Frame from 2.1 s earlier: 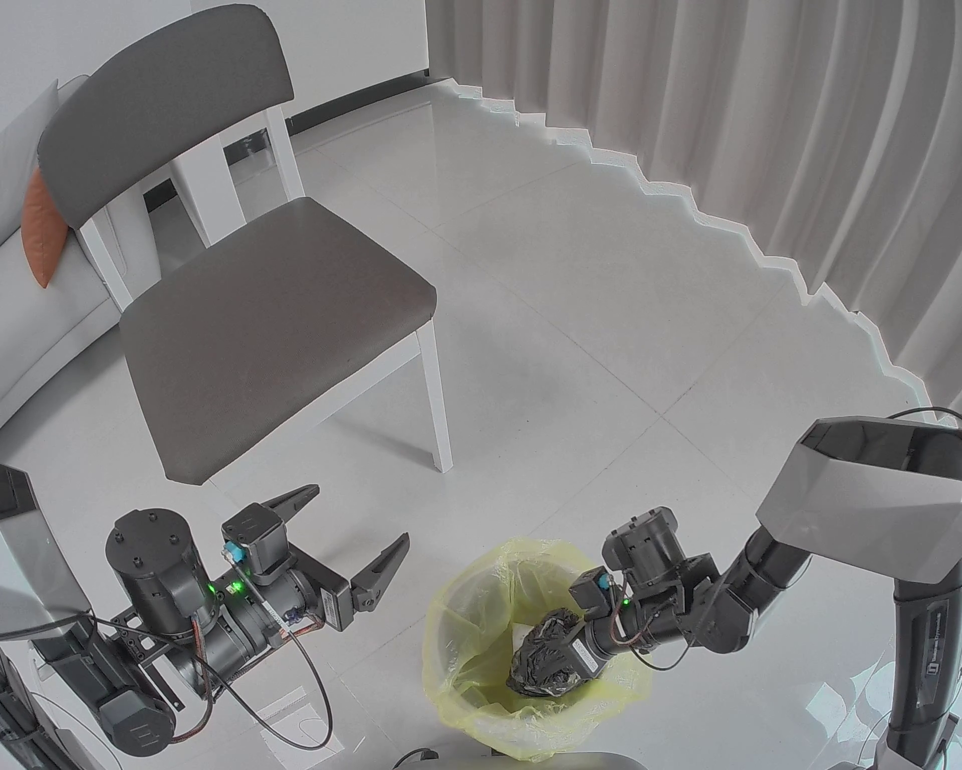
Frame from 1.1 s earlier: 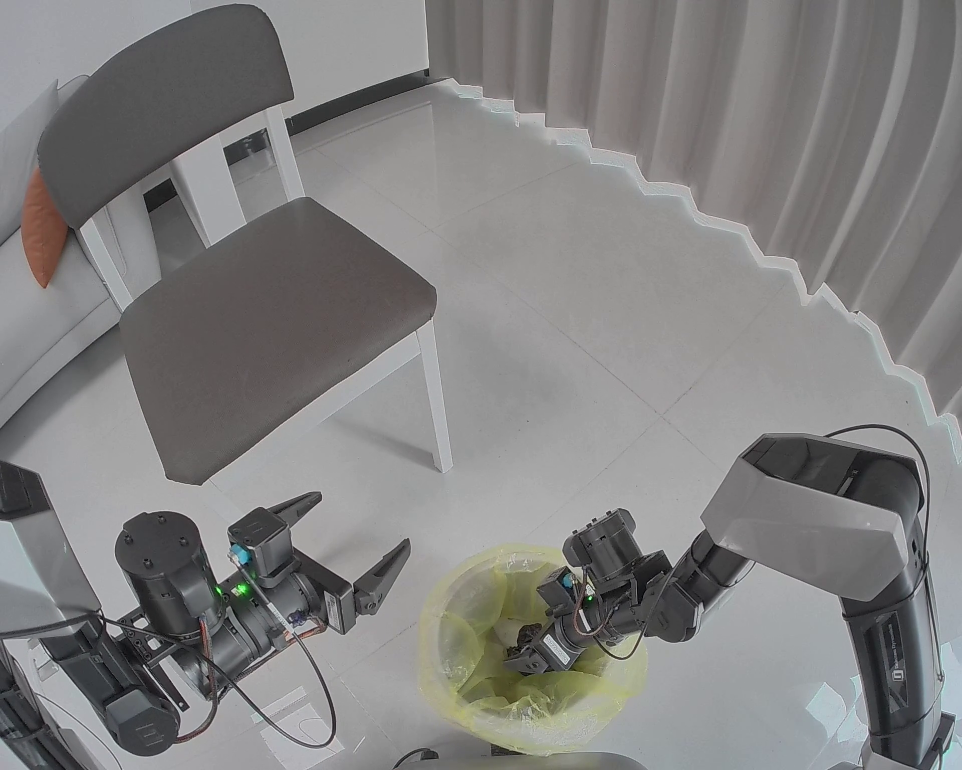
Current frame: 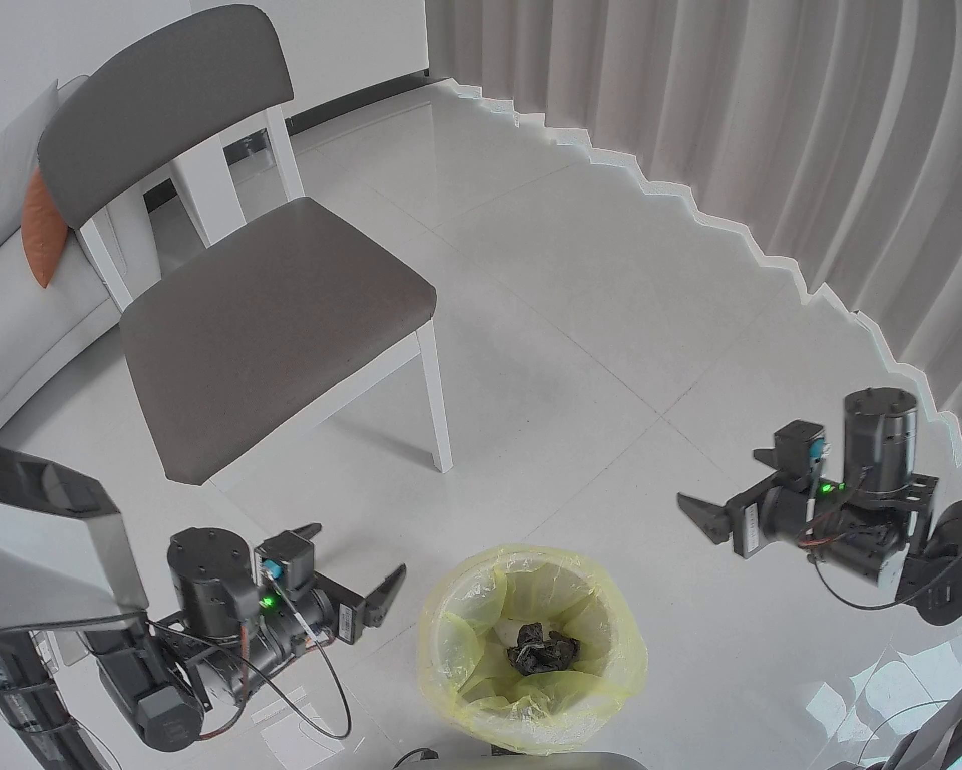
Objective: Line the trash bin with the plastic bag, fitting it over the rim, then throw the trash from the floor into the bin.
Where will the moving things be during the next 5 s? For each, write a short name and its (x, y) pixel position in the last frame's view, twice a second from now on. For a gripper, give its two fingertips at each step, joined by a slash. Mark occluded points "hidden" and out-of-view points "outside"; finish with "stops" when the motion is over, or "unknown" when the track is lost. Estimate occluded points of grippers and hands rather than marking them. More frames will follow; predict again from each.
robot's left gripper: (324, 532)/(403, 574) (183, 476)/(267, 507) (44, 505)/(108, 533) (13, 487)/(68, 519) (155, 442)/(232, 473) (266, 494)/(346, 535) (299, 523)/(379, 568) (299, 520)/(378, 564) (300, 516)/(380, 560) stops
robot's right gripper: (682, 494)/(755, 455) (849, 425)/(912, 411) (943, 530)/outside (949, 535)/outside (821, 480)/(868, 463) (665, 536)/(723, 517) (599, 593)/(657, 572) (593, 605)/(648, 583) (618, 599)/(622, 597) (616, 595)/(624, 591) (591, 603)/(645, 579)

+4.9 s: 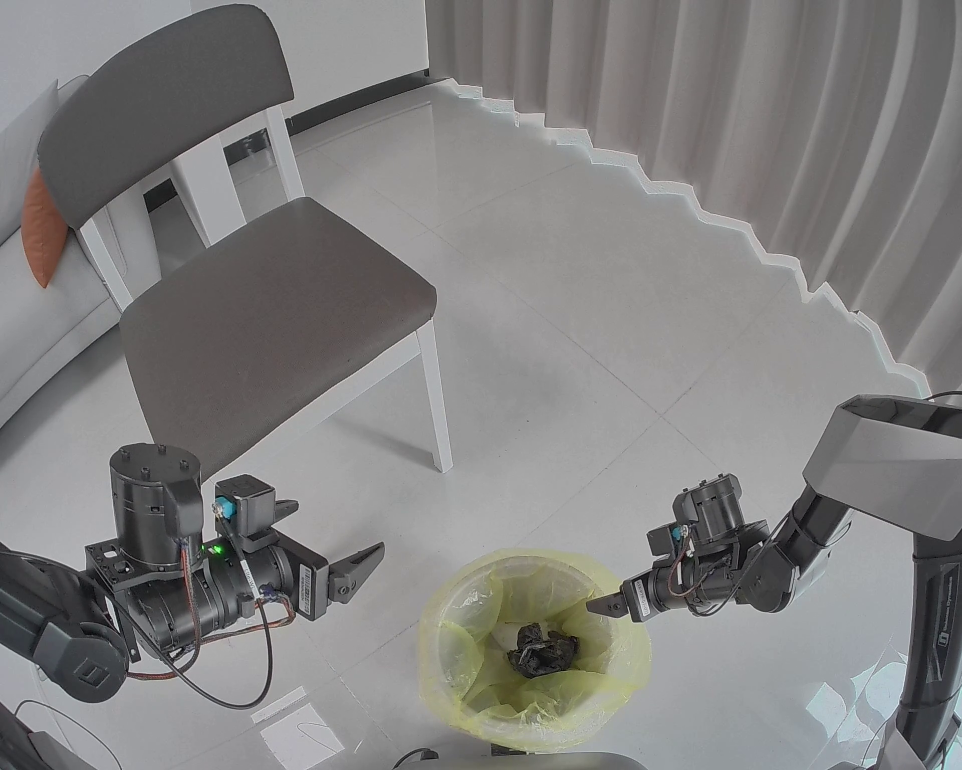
robot's left gripper: (299, 510)/(380, 553) (300, 508)/(382, 552) (301, 505)/(383, 548) (308, 499)/(390, 541) (324, 509)/(403, 549) (378, 531)/(447, 563) (385, 551)/(446, 582) (382, 569)/(438, 604) (389, 561)/(443, 598) (356, 520)/(414, 549) (417, 549)/(478, 588)
robot's right gripper: (590, 602)/(644, 579) (618, 594)/(625, 590) (607, 588)/(609, 587) (598, 603)/(613, 595) (619, 606)/(671, 578) (682, 572)/(736, 546) (731, 567)/(785, 535) (738, 563)/(792, 529) (738, 563)/(792, 528) (742, 564)/(796, 529) (746, 573)/(800, 536)

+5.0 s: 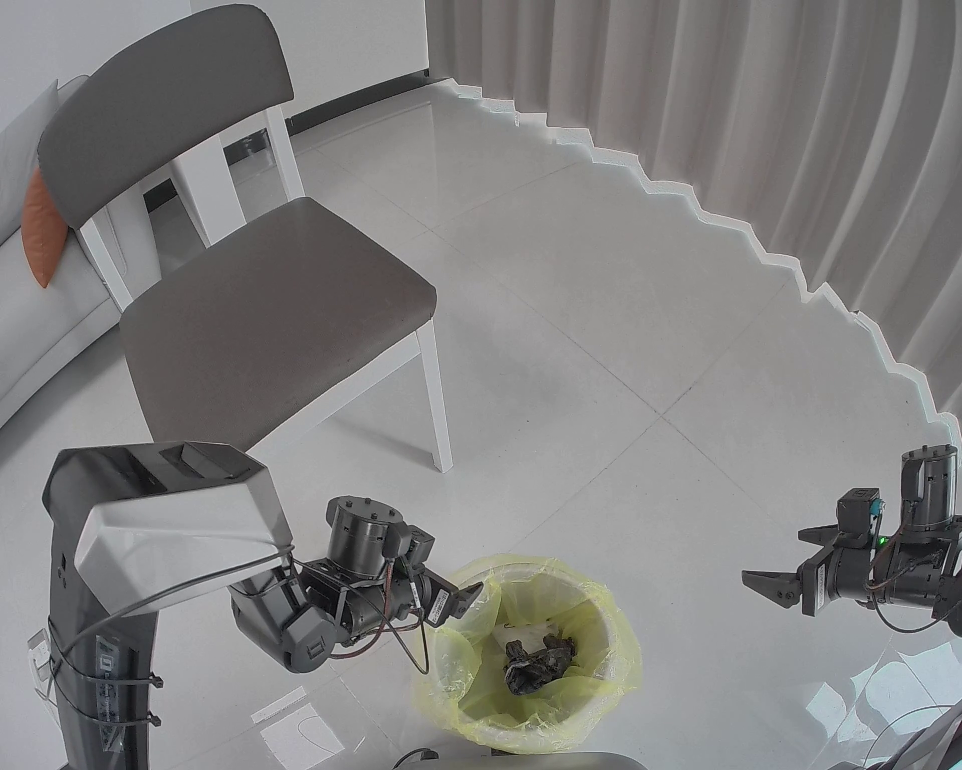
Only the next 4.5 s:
yellow plastic bag: (528, 654) (528, 654) (512, 646) stops
robot's left gripper: (417, 549)/(478, 588) (425, 561)/(480, 606) (419, 532)/(477, 573) (413, 546)/(479, 582) (332, 427)/(420, 455) (100, 435)/(171, 460) (19, 572)/(78, 606) (74, 652)/(140, 699) (44, 647)/(108, 674) (44, 645)/(109, 675)
robot's right gripper: (746, 573)/(800, 536) (742, 573)/(796, 535) (740, 573)/(794, 534) (746, 571)/(800, 531) (819, 522)/(868, 486) (923, 602)/(956, 542) (949, 627)/outside (903, 657)/(953, 603) (933, 619)/outside (899, 657)/(947, 615)

